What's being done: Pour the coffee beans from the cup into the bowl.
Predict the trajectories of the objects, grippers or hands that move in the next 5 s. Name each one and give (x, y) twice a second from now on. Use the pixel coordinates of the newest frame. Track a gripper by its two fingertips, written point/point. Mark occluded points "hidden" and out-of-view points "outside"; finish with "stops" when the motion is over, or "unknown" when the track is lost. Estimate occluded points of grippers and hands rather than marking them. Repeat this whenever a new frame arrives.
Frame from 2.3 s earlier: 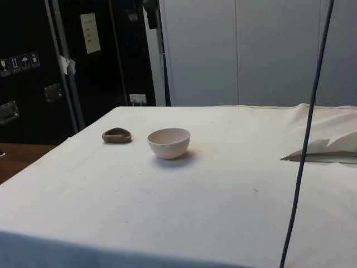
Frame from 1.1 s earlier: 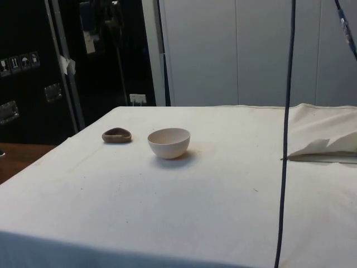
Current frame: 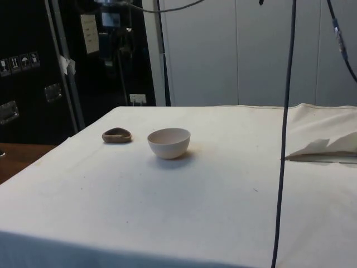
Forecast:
small brown cup: (117, 136) (117, 136) (117, 136) (117, 136) (117, 136) (117, 136) (117, 136) (117, 136) (117, 135) (119, 132) (120, 128)
black robot gripper: (112, 77)/(128, 70) (116, 90)/(132, 83) (111, 102)/(127, 95) (106, 109)/(121, 102) (109, 118)/(123, 109) (111, 126)/(125, 116) (112, 130)/(126, 120) (115, 132)/(127, 123) (118, 134)/(126, 127) (122, 132)/(124, 129) (123, 127)/(125, 125)

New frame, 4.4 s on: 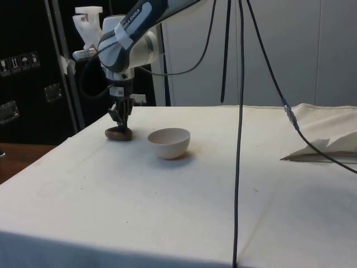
small brown cup: (119, 133) (120, 129) (121, 124) (122, 119) (127, 111) (134, 103) (140, 95) (147, 89) (153, 82) (160, 76) (167, 72)
black robot gripper: (122, 133)/(124, 130) (123, 128)/(125, 125) (124, 123)/(126, 121) (126, 118)/(128, 116) (131, 110)/(133, 108) (137, 102)/(140, 100) (144, 94)/(146, 92) (151, 88)/(153, 86) (157, 81)/(159, 80) (163, 75)/(166, 74) (171, 71)/(173, 69)

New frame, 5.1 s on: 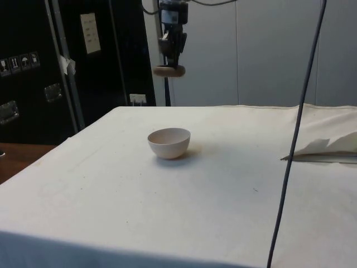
small brown cup: (169, 71) (172, 72) (172, 73) (172, 74) (172, 77) (173, 80) (173, 81) (172, 81) (169, 82) (164, 84) (165, 87)
black robot gripper: (173, 70)/(175, 68) (176, 71)/(178, 69) (177, 72)/(180, 70) (178, 74)/(181, 72) (178, 77)/(181, 75) (178, 80)/(181, 78) (178, 81)/(181, 80) (178, 82)/(180, 80) (175, 83)/(178, 81) (171, 84)/(174, 83) (172, 87)/(174, 86)

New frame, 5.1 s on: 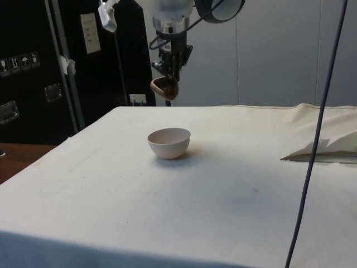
small brown cup: (165, 88) (166, 90) (168, 92) (169, 92) (167, 89) (166, 86) (166, 80) (164, 73) (161, 69) (160, 66) (160, 65)
black robot gripper: (172, 88)/(175, 87) (173, 90)/(176, 89) (175, 91)/(178, 89) (175, 91)/(178, 89) (173, 88)/(176, 86) (173, 85)/(176, 83) (173, 78)/(176, 76) (172, 72)/(174, 70) (168, 67)/(170, 66) (167, 64)/(169, 62) (167, 62)/(169, 60)

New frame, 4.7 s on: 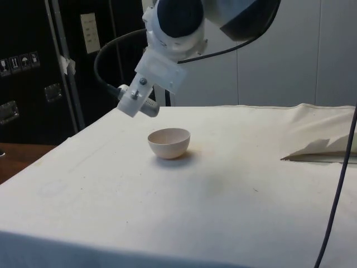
small brown cup: (161, 65) (160, 65) (159, 65) (158, 65) (157, 65) (156, 65) (155, 66) (155, 69) (156, 70) (158, 69) (155, 57)
black robot gripper: (167, 62)/(170, 60) (166, 61)/(168, 60) (165, 61)/(167, 59) (164, 60)/(166, 58) (162, 60)/(164, 57) (160, 59)/(161, 57) (159, 61)/(160, 58) (159, 63)/(160, 60) (161, 64)/(162, 61) (162, 63)/(163, 60) (159, 51)/(160, 48)

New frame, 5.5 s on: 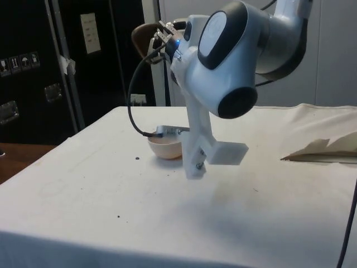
small brown cup: (149, 42) (142, 48) (134, 58) (130, 66) (129, 72) (130, 78) (131, 84) (133, 84) (137, 88) (138, 92) (141, 98)
black robot gripper: (153, 35)/(155, 32) (147, 42)/(148, 39) (139, 52)/(140, 49) (135, 60)/(137, 57) (134, 67)/(136, 65) (135, 74)/(137, 71) (137, 80)/(138, 78) (138, 79)/(140, 77) (143, 84)/(145, 82) (144, 88)/(146, 86) (147, 94)/(149, 92)

